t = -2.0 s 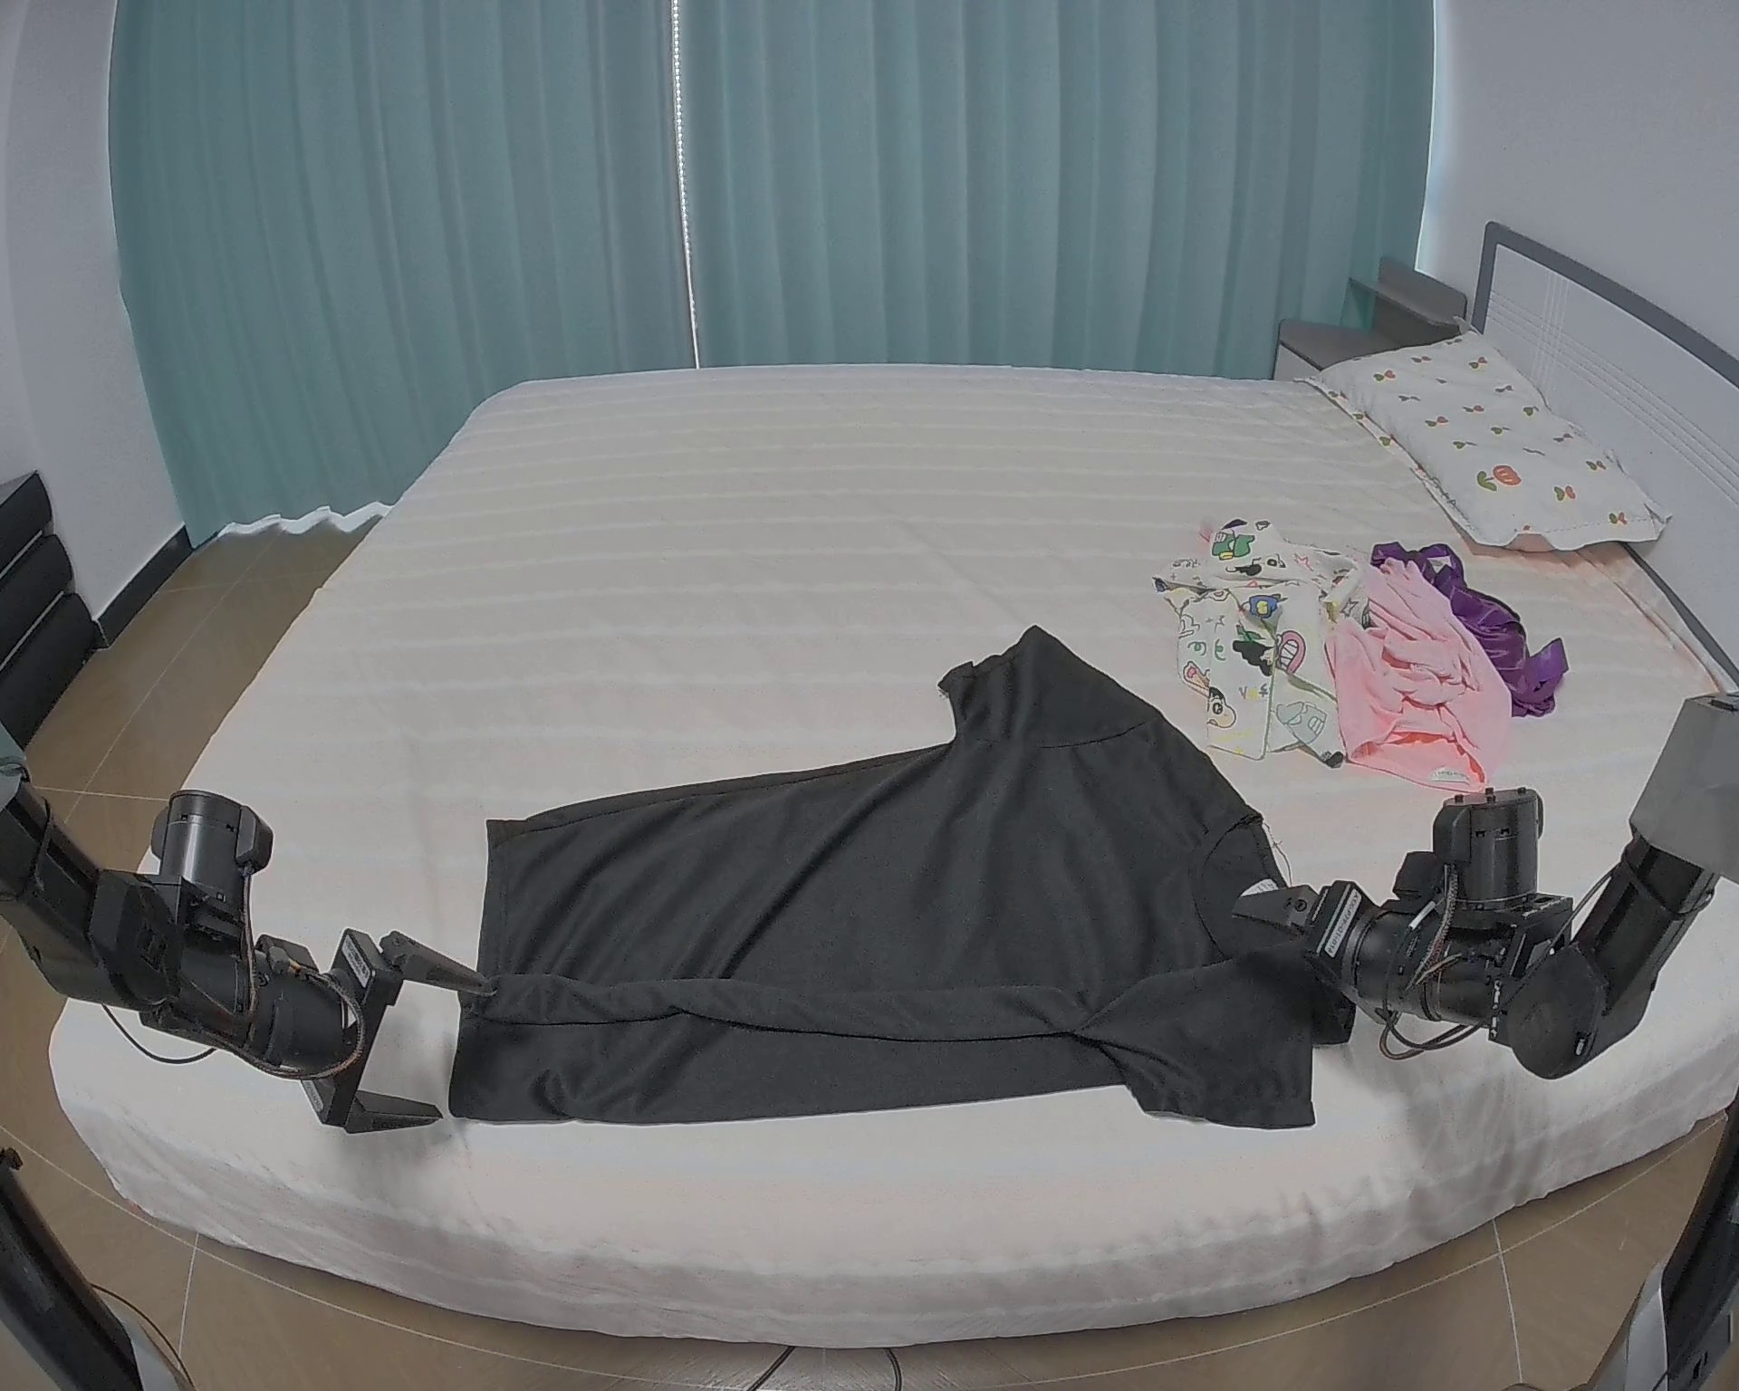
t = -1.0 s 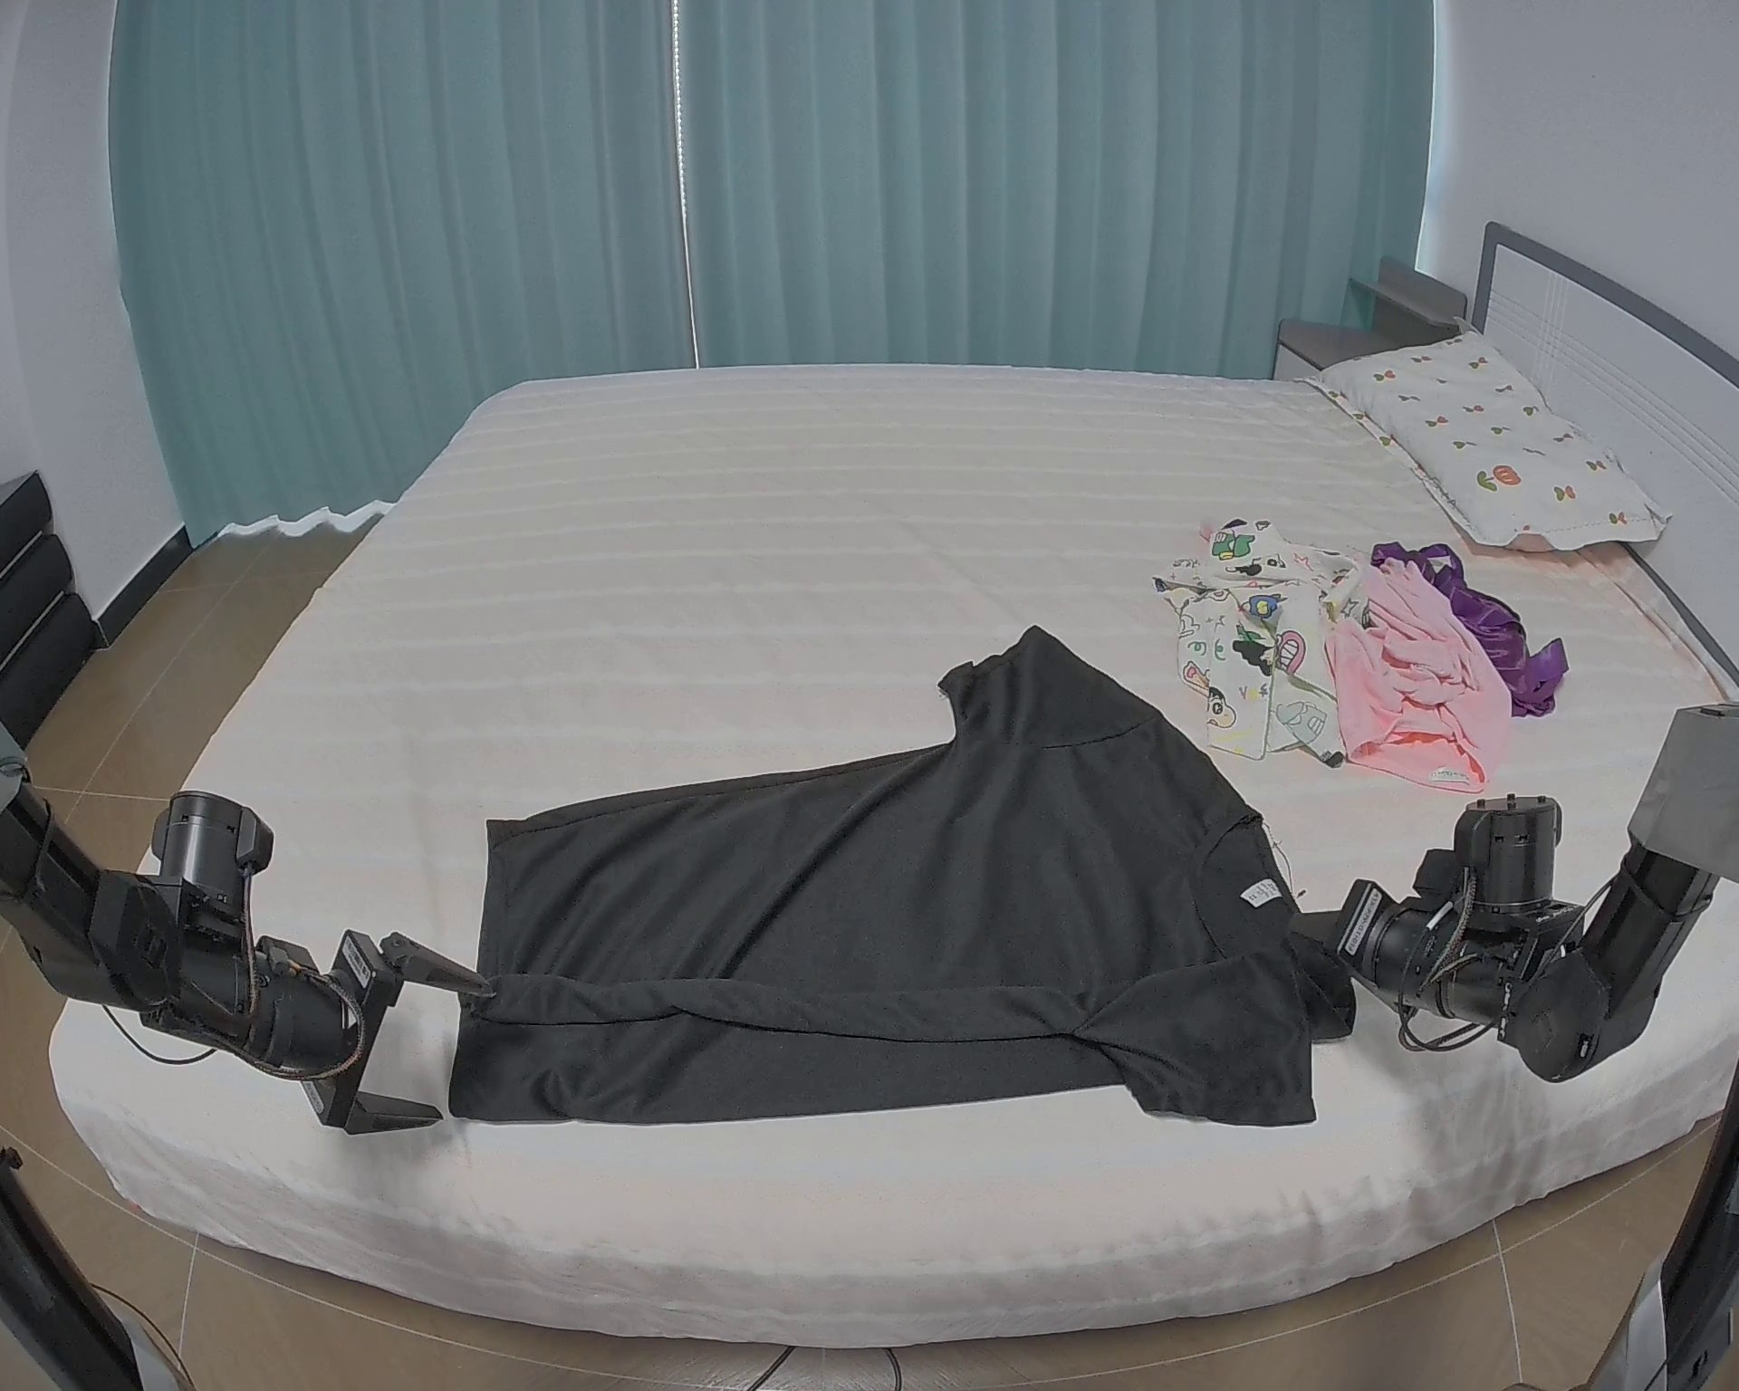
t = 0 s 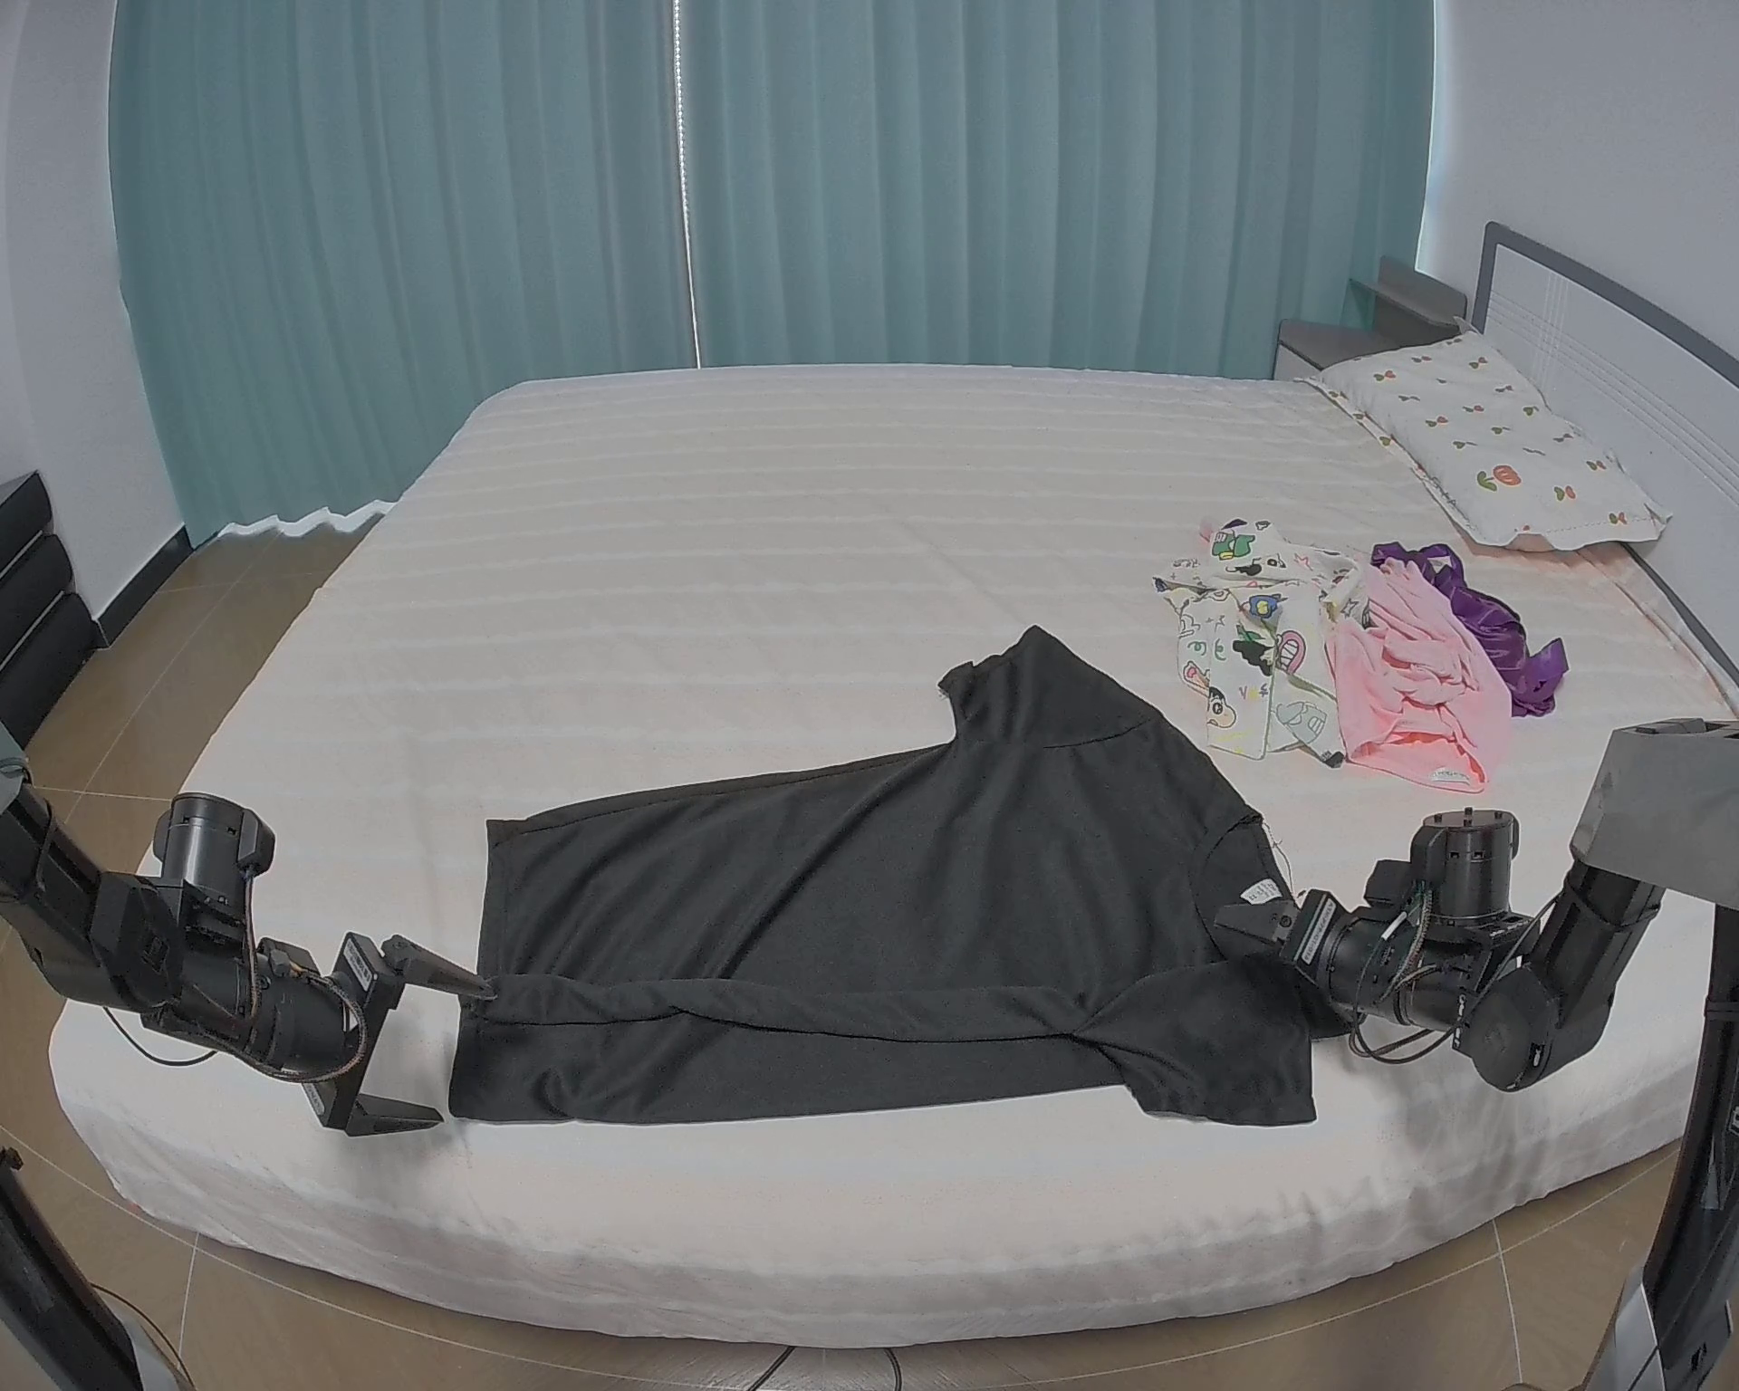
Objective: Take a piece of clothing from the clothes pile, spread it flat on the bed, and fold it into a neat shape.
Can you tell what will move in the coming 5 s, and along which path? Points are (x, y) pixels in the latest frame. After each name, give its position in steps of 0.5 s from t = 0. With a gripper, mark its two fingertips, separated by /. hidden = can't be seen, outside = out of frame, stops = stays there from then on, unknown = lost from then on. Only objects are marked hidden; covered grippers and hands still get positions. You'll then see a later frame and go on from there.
robot's left gripper: (440, 1113)/(490, 993) (440, 1111)/(489, 991) (435, 1098)/(483, 977) (423, 1019)/(472, 900) (462, 1026)/(514, 908) (470, 1015)/(514, 892) (473, 1019)/(518, 897) (463, 1011)/(513, 894) (486, 976)/(491, 967) (429, 946)/(431, 939) (432, 949)/(434, 941)
robot's right gripper: (1225, 909)/(1277, 954) (1281, 913)/(1285, 916) (1291, 877)/(1293, 881) (1285, 881)/(1287, 885) (1287, 895)/(1290, 898) (1281, 910)/(1284, 914) (1282, 911)/(1285, 914) (1283, 907)/(1286, 911) (1280, 907)/(1283, 910) (1292, 878)/(1294, 882) (1320, 849)/(1322, 853)

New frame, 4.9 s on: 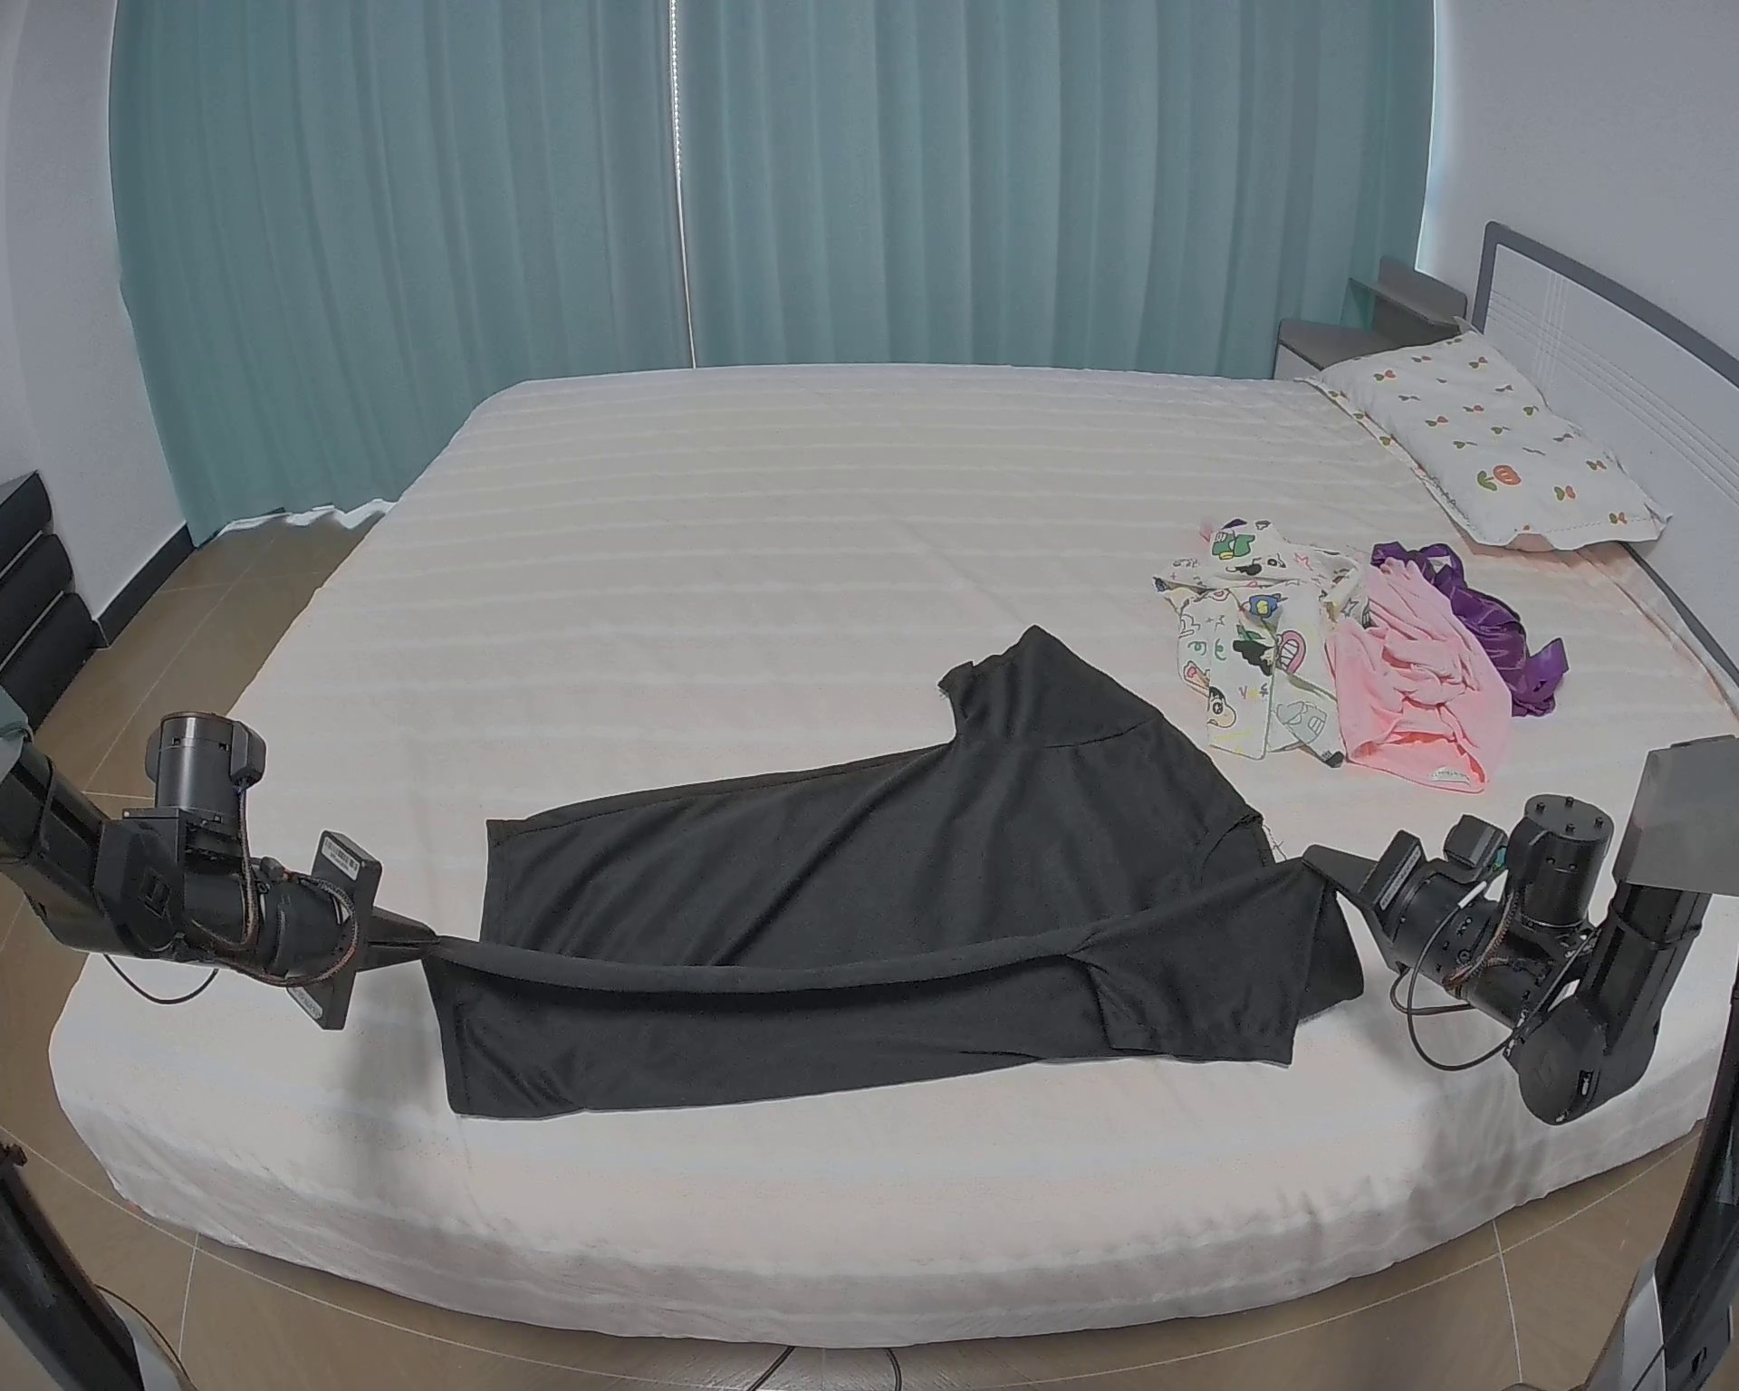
robot's left gripper: (433, 944)/(435, 936) (419, 967)/(421, 959) (421, 994)/(423, 986) (407, 1054)/(410, 1046) (402, 1071)/(405, 1063) (420, 1004)/(423, 996) (455, 960)/(457, 952) (464, 963)/(468, 956) (469, 985)/(491, 938) (435, 1015)/(477, 889) (399, 1032)/(426, 887)
robot's right gripper: (1314, 848)/(1316, 852) (1345, 847)/(1347, 851) (1372, 833)/(1373, 837) (1382, 874)/(1383, 878) (1396, 889)/(1398, 892) (1356, 855)/(1358, 858) (1313, 846)/(1315, 849) (1285, 855)/(1287, 858) (1275, 851)/(1286, 865) (1315, 786)/(1353, 860) (1388, 826)/(1408, 931)

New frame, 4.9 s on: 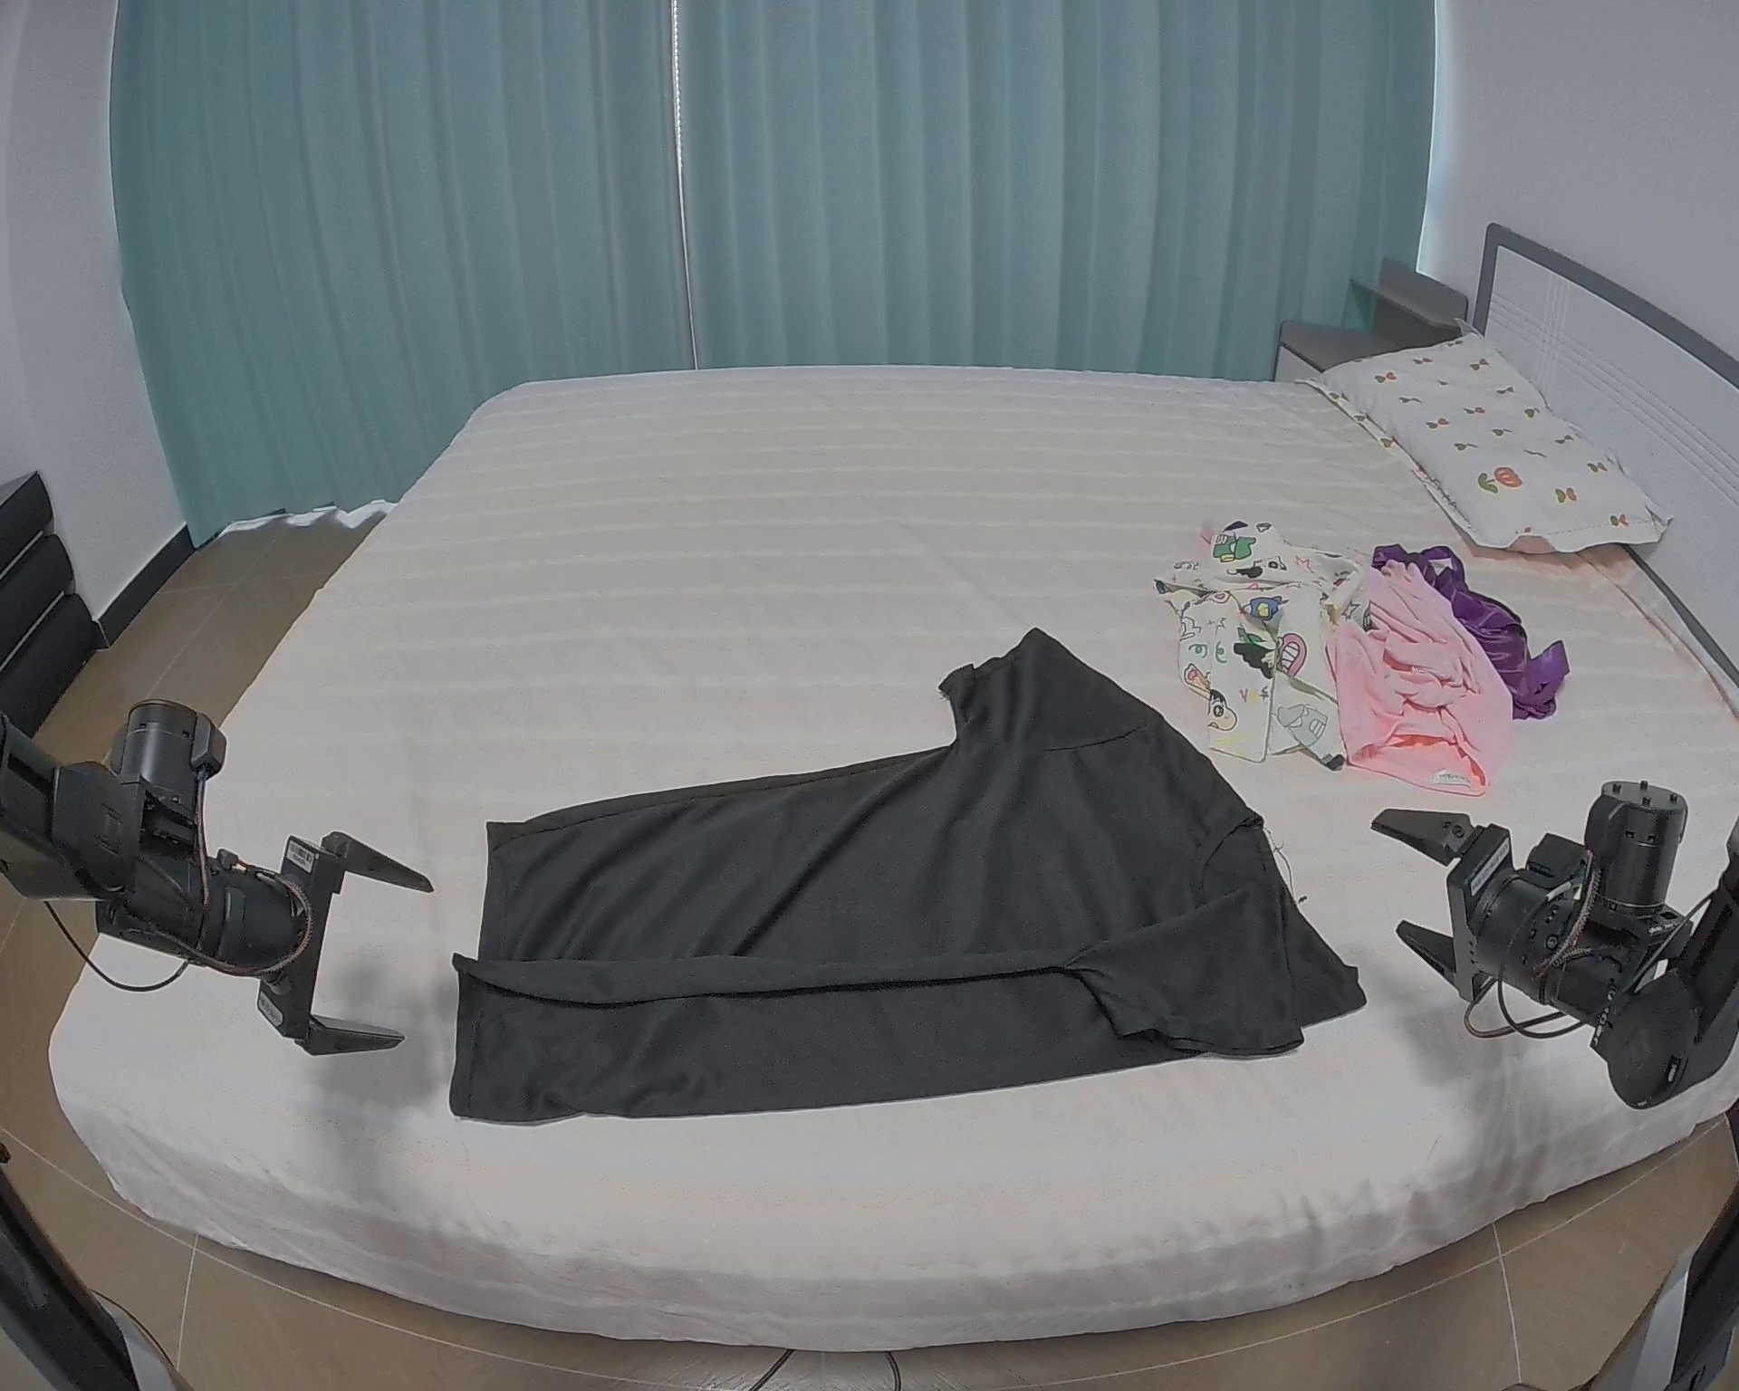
black T-shirt: (932, 916) (867, 967) (859, 978) (870, 983) (895, 993) (915, 999) stops
robot's left gripper: (400, 1032)/(430, 889) (395, 1033)/(423, 887) (391, 1035)/(420, 892) (384, 1032)/(411, 890) (384, 1029)/(410, 887) (381, 1026)/(407, 885) (381, 1027)/(406, 885) (380, 1022)/(406, 880) (363, 932)/(399, 805) (426, 913)/(479, 814) (440, 921)/(496, 827)
robot's right gripper: (1385, 816)/(1406, 920) (1370, 854)/(1392, 957) (1358, 871)/(1382, 974) (1355, 875)/(1380, 977) (1354, 878)/(1379, 980) (1354, 877)/(1379, 980) (1346, 885)/(1373, 987) (1345, 887)/(1371, 988) (1347, 884)/(1373, 985) (1342, 884)/(1370, 984) (1322, 894)/(1353, 992)

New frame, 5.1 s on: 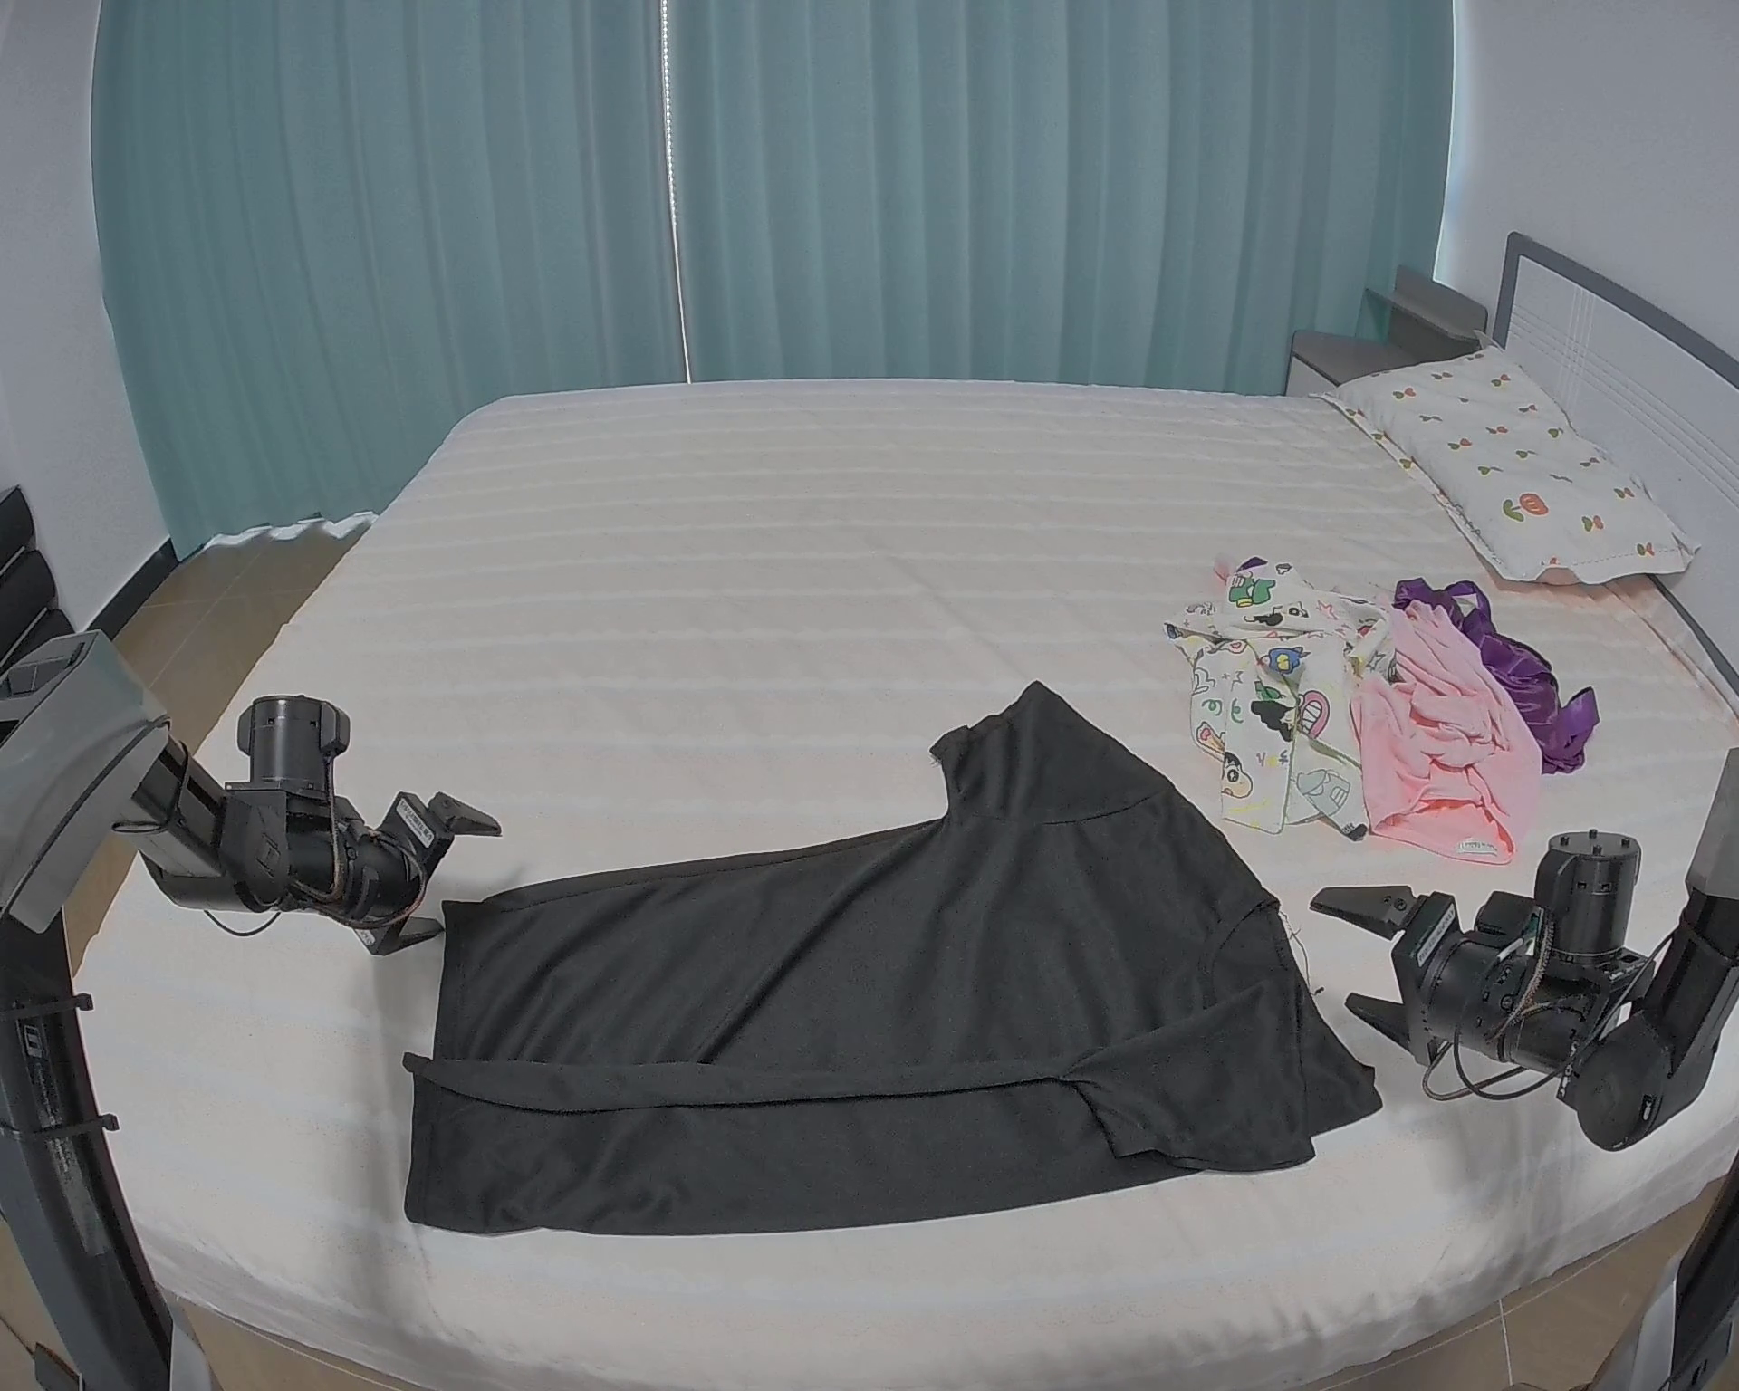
black T-shirt: (924, 1008) (924, 1008) (924, 1008) (924, 1008) (924, 1008) (924, 1008) (918, 1005) (901, 996) (886, 985) (879, 994) (888, 1025)
robot's left gripper: (443, 924)/(499, 831) (476, 895)/(480, 889) (469, 899)/(472, 894) (461, 896)/(464, 890) (454, 903)/(457, 897) (452, 903)/(454, 897) (440, 886)/(443, 880) (425, 832)/(428, 825) (403, 823)/(405, 817) (383, 834)/(386, 828) (359, 914)/(362, 908)
robot's right gripper: (1321, 895)/(1353, 993) (1317, 891)/(1349, 987) (1253, 784)/(1305, 860) (1158, 734)/(1244, 779) (1122, 738)/(1209, 774) (1141, 763)/(1164, 772) (1171, 744)/(1176, 747) (1195, 718)/(1199, 721) (1215, 717)/(1220, 721) (1229, 728)/(1233, 731) (1246, 808)/(1251, 811)

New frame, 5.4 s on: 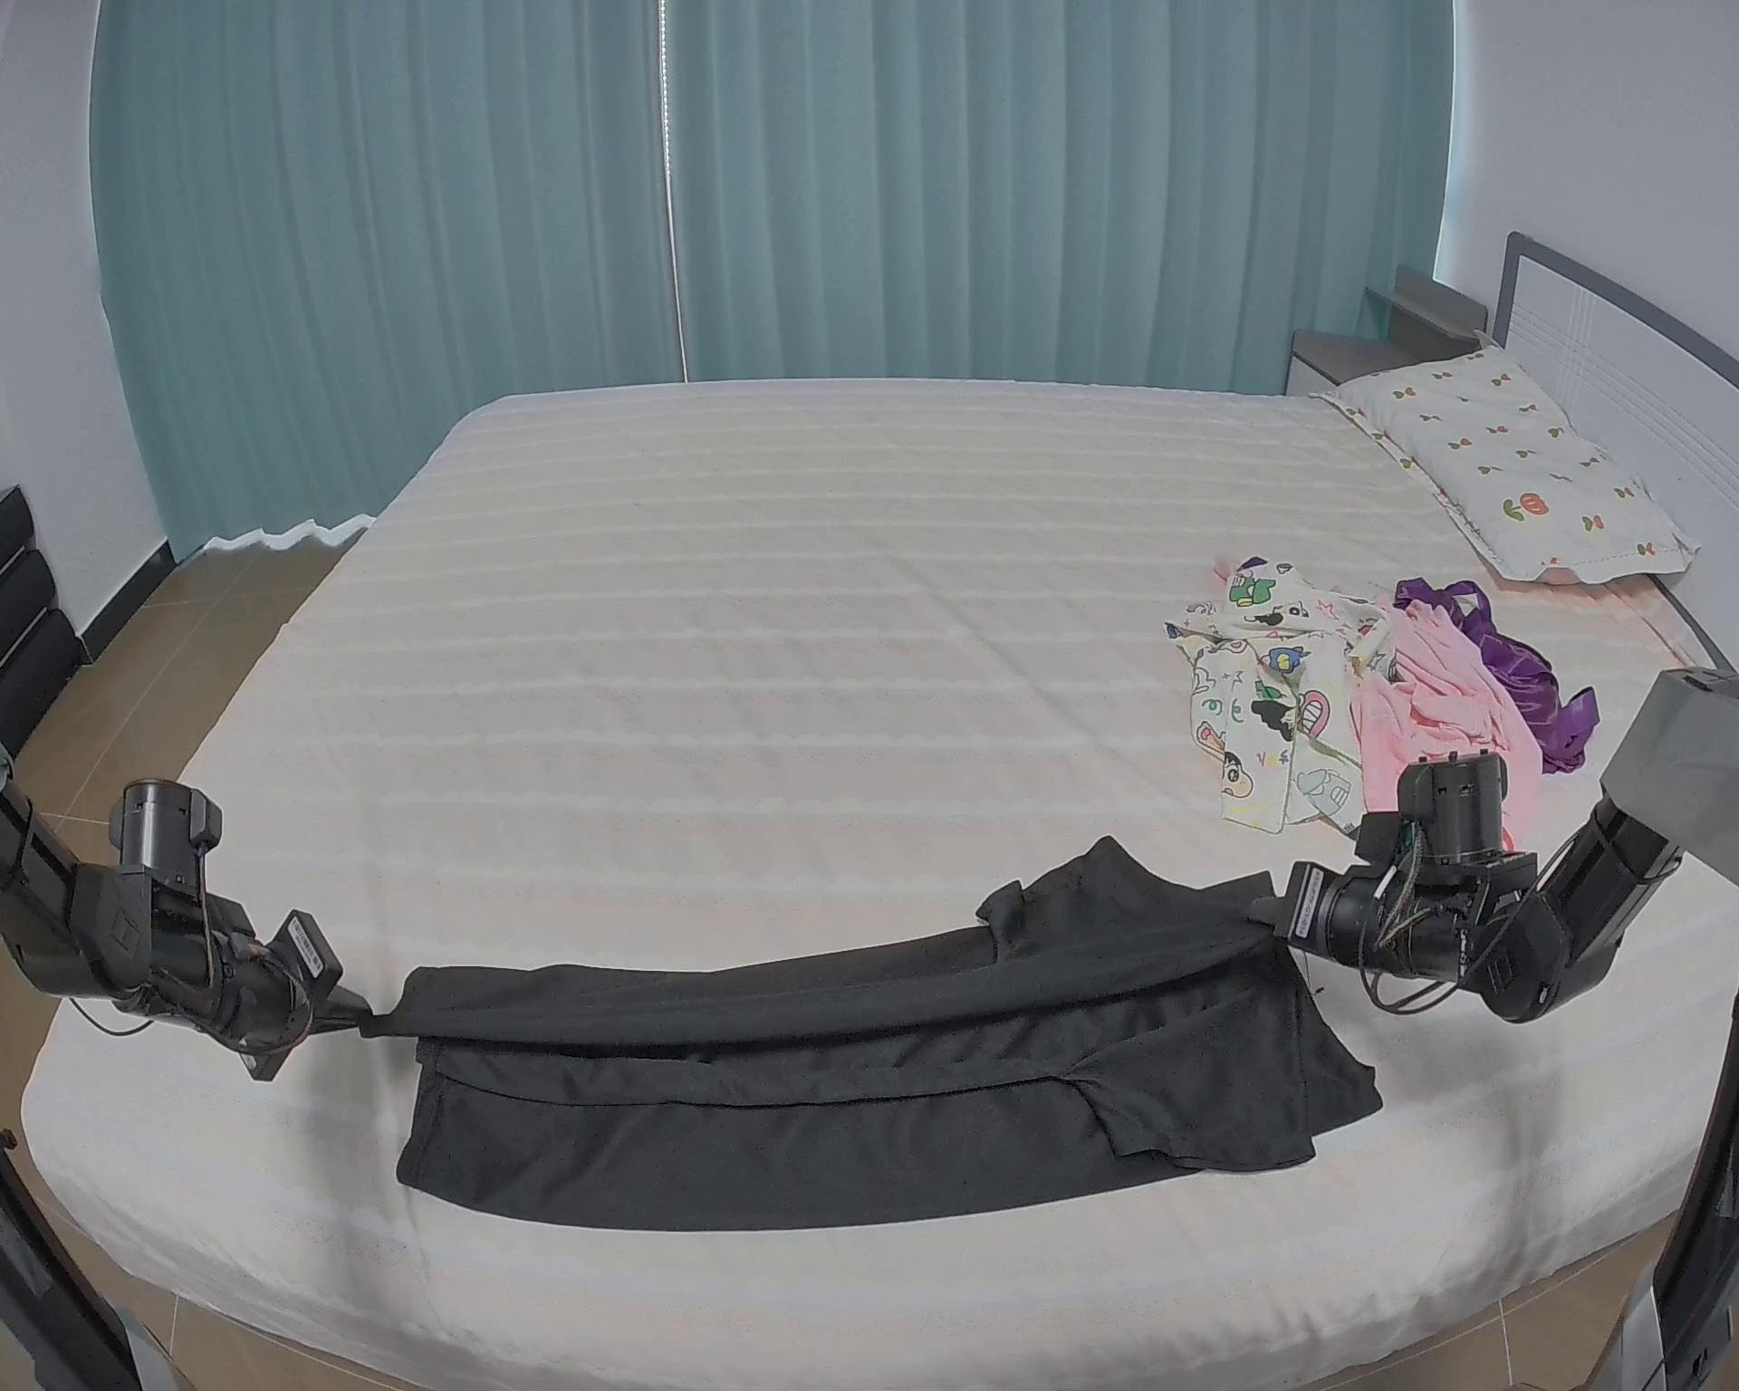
black T-shirt: (902, 1054) (905, 1062) (905, 1062) (905, 1062) (905, 1062) (905, 1062) (905, 1064) (905, 1065) (905, 1059) (904, 1045) (898, 973)
robot's left gripper: (366, 1012)/(370, 1008) (379, 1080)/(383, 1075) (345, 1124)/(416, 1045) (361, 1031)/(398, 908) (389, 1031)/(423, 903) (392, 1040)/(426, 914) (393, 1044)/(427, 918) (388, 1051)/(424, 927) (377, 1104)/(425, 991) (379, 1164)/(424, 1048) (401, 1122)/(438, 999)
robot's right gripper: (1261, 901)/(1266, 903) (1267, 971)/(1272, 973) (1234, 896)/(1313, 940) (1194, 865)/(1272, 911) (1141, 883)/(1222, 923) (1186, 921)/(1193, 925) (1238, 940)/(1242, 942) (1226, 927)/(1277, 958) (1269, 935)/(1333, 1015) (1277, 980)/(1334, 1075) (1275, 996)/(1328, 1092)

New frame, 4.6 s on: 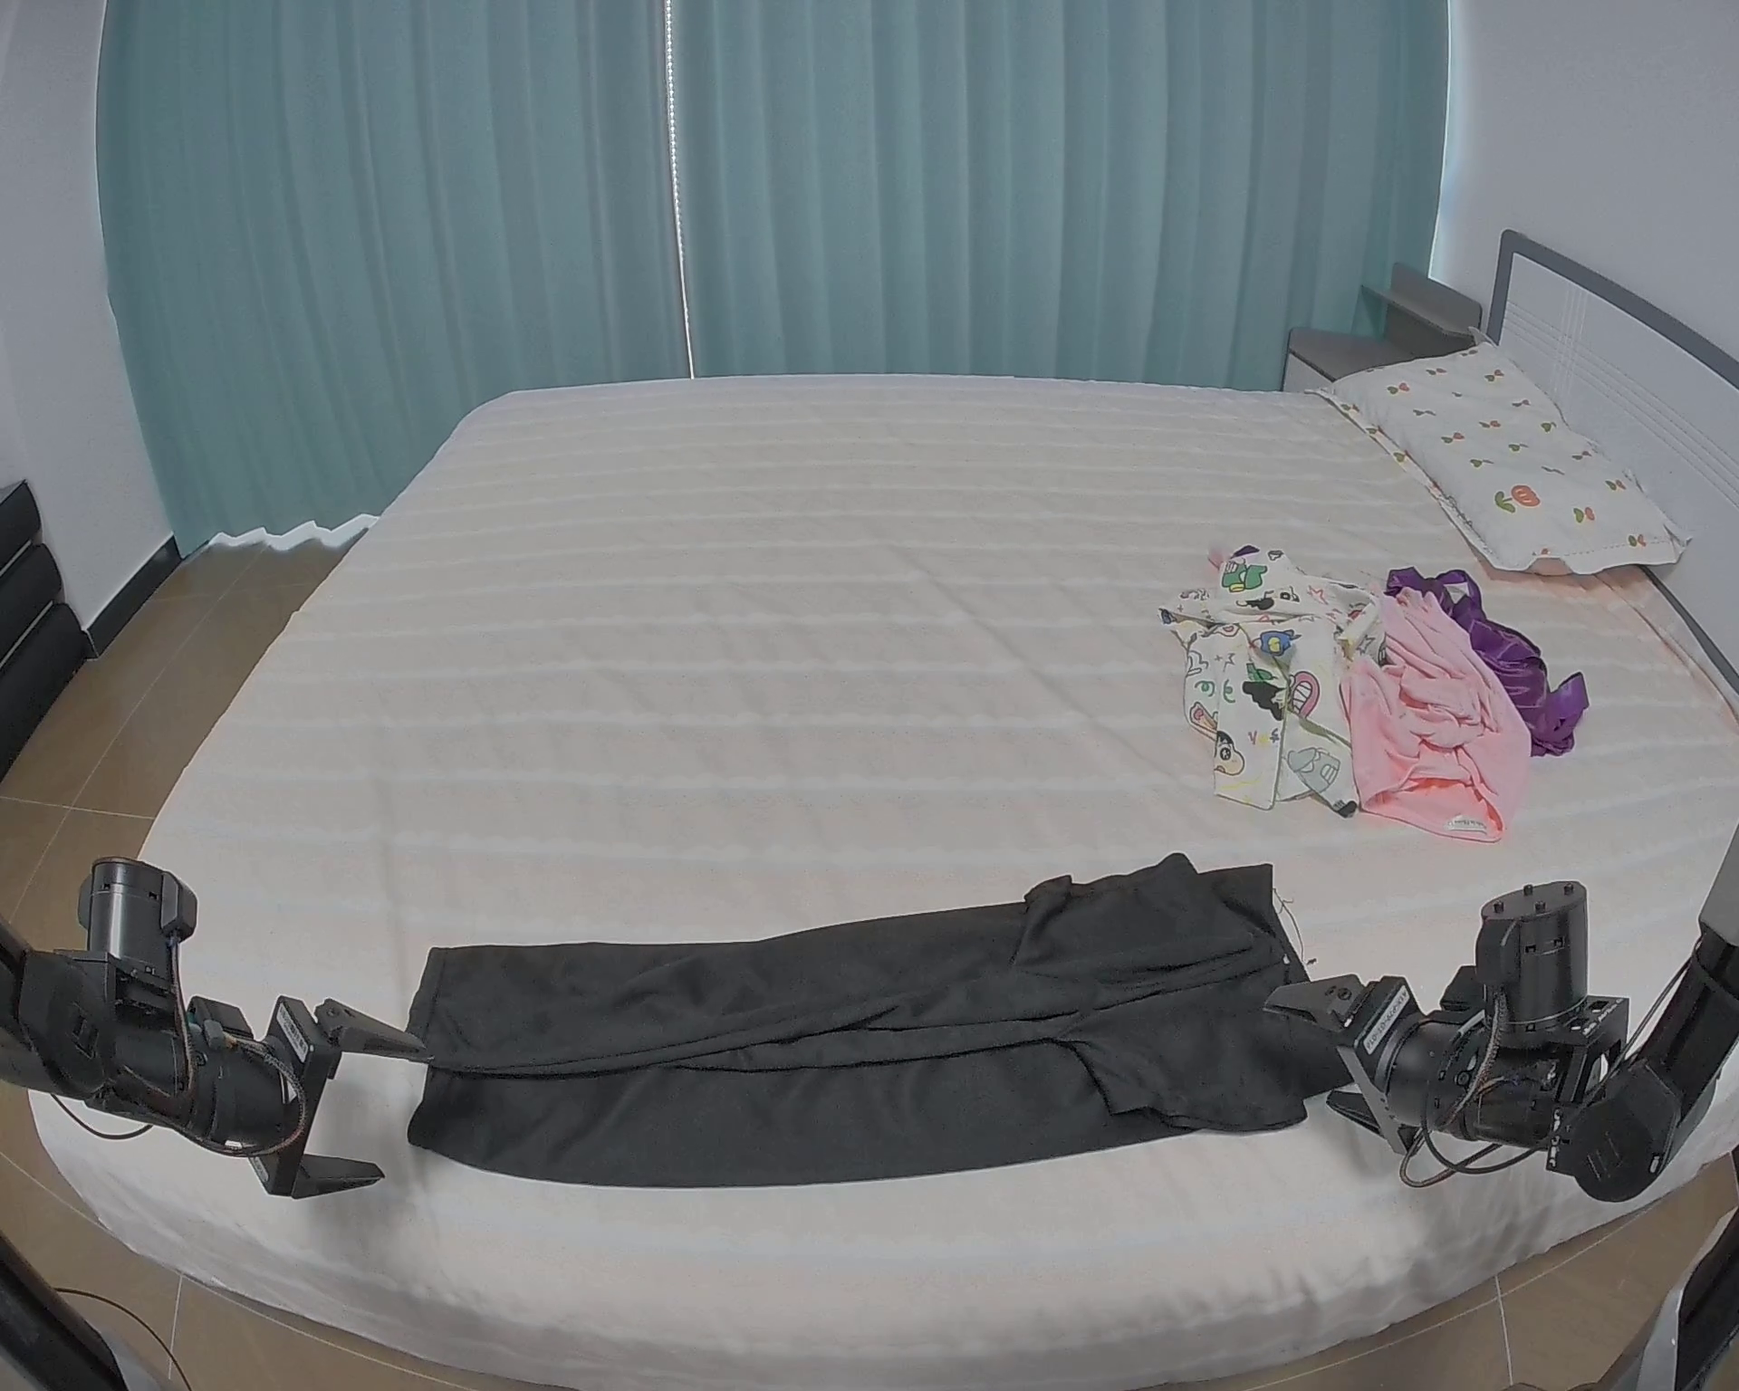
black T-shirt: (902, 1027) (897, 959) (897, 952) (897, 951) (897, 951) (897, 951) (897, 951) (895, 956) (886, 982) (878, 1016) (878, 1024)
robot's left gripper: (380, 1168)/(425, 1052) (407, 1108)/(447, 989) (447, 1115)/(498, 1009) (468, 1092)/(511, 999) (490, 1069)/(493, 1063) (486, 1069)/(489, 1063) (486, 1068)/(489, 1062) (474, 1057)/(476, 1051) (436, 1055)/(438, 1048) (418, 1084)/(421, 1078) (388, 1128)/(437, 1024)
robot's right gripper: (1277, 994)/(1334, 1089) (1274, 996)/(1326, 1091) (1269, 1005)/(1321, 1099) (1263, 1010)/(1314, 1105) (1249, 956)/(1291, 1054) (1224, 937)/(1264, 1031) (1235, 956)/(1253, 993) (1257, 993)/(1260, 999) (1272, 1021)/(1275, 1027) (1264, 1084)/(1268, 1090) (1236, 1053)/(1296, 1132)

